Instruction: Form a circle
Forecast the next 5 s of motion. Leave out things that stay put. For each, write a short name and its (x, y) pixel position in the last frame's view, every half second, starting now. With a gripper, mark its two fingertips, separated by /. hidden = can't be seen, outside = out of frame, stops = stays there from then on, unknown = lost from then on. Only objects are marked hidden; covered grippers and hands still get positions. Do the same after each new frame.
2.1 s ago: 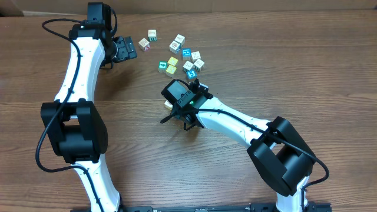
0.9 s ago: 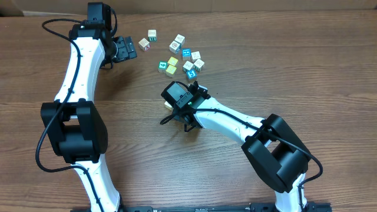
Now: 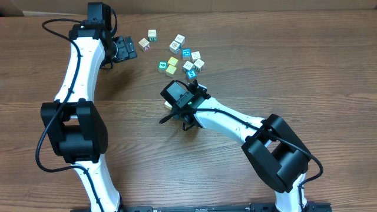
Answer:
robot's right gripper: (182, 112)/(189, 114) (181, 112)/(190, 116) (181, 112)/(189, 115) (182, 112)/(189, 115) (182, 112)/(189, 115) (182, 112)/(189, 115) (182, 111)/(191, 114) (179, 110)/(191, 114) (183, 99)/(194, 103) (198, 106)/(198, 106) (198, 117)/(198, 117)

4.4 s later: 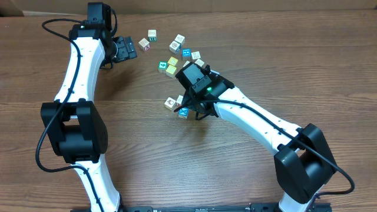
robot's right gripper: (196, 102)/(196, 103) (196, 114)/(196, 114) (193, 118)/(193, 118) (190, 118)/(190, 118) (190, 118)/(190, 118) (189, 118)/(189, 118) (190, 121)/(191, 121) (181, 99)/(191, 101) (177, 111)/(191, 114) (176, 110)/(193, 114) (179, 109)/(192, 113)

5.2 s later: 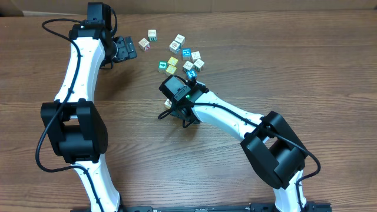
robot's right gripper: (179, 110)/(191, 114) (181, 110)/(190, 114) (179, 110)/(192, 114) (175, 93)/(192, 96) (197, 37)/(217, 36) (200, 46)/(215, 43) (193, 65)/(206, 62) (188, 71)/(200, 66) (184, 75)/(196, 69) (188, 77)/(198, 72) (189, 78)/(200, 73)

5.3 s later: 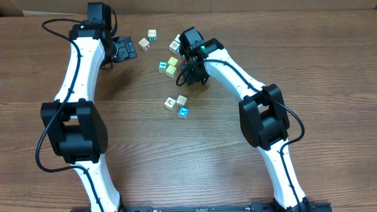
robot's right gripper: (189, 78)/(200, 73) (188, 77)/(200, 72) (187, 75)/(198, 70) (189, 75)/(197, 72) (187, 74)/(194, 71) (173, 75)/(183, 69) (185, 67)/(207, 57) (185, 63)/(198, 56) (185, 70)/(196, 65) (187, 73)/(197, 68) (187, 73)/(197, 68)

